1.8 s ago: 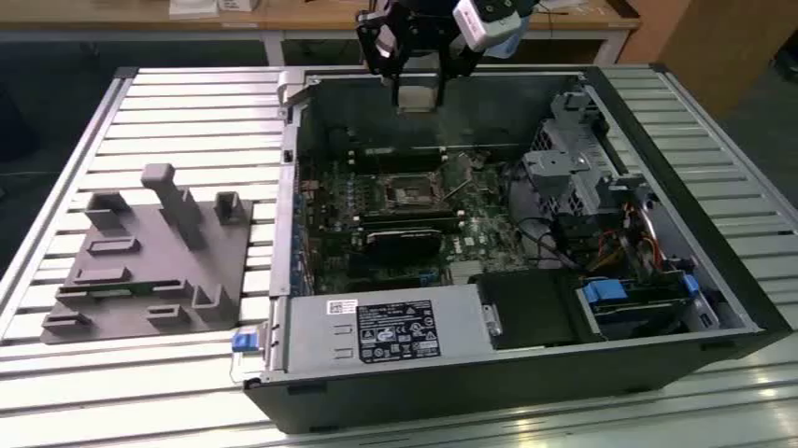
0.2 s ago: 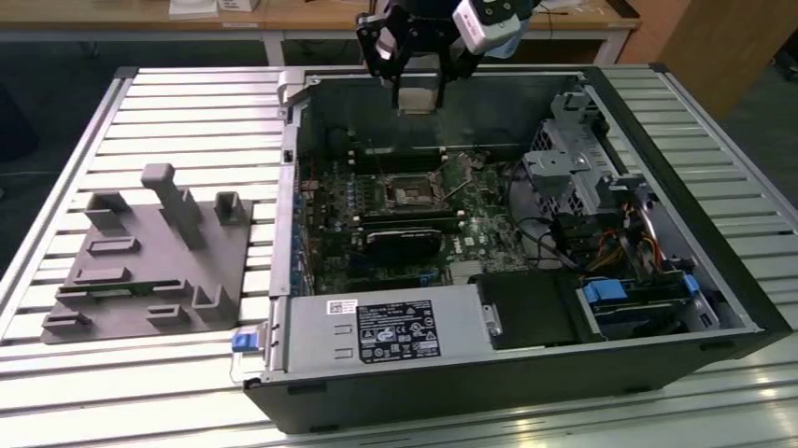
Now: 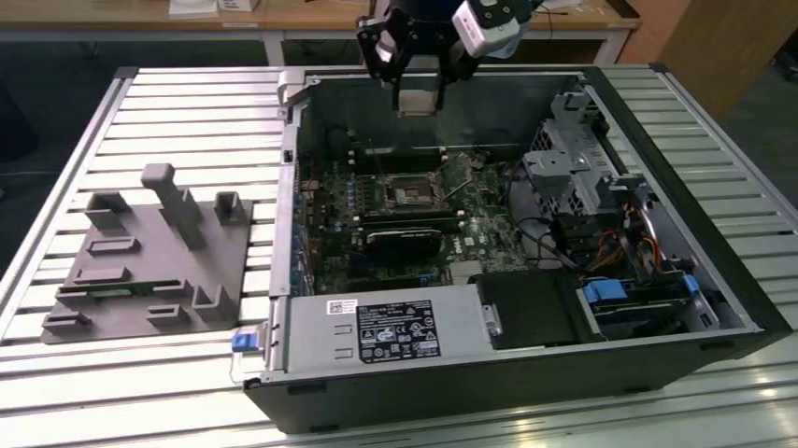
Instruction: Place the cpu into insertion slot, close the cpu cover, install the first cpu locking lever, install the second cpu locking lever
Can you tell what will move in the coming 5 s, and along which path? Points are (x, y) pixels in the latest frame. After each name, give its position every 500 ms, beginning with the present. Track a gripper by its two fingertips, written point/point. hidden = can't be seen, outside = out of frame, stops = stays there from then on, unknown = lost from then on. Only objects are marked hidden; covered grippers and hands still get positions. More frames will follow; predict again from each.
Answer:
square silver CPU: (416, 102) (417, 107) (418, 111) (418, 115) (418, 118) (418, 122) (419, 125) (419, 129) (419, 133) (418, 137) (418, 142)
gripper: (434, 115)/(398, 116) (434, 119)/(399, 120) (434, 123)/(399, 124) (435, 126)/(400, 127) (435, 130)/(400, 131) (435, 133)/(401, 134) (435, 137)/(401, 138) (435, 140)/(402, 142) (435, 144)/(401, 145) (434, 147)/(401, 149) (434, 151)/(401, 153)

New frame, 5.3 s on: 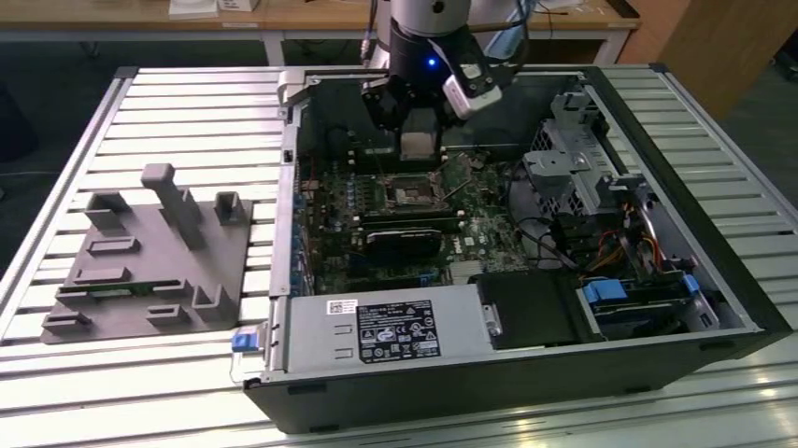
square silver CPU: (418, 144) (417, 150) (416, 154) (416, 159) (415, 163) (415, 168) (415, 172) stops
gripper: (433, 154)/(401, 156) (432, 159)/(400, 160) (432, 163)/(400, 165) (431, 167)/(400, 169) (430, 171)/(399, 173) (430, 176)/(399, 178) (430, 181)/(399, 183) stops

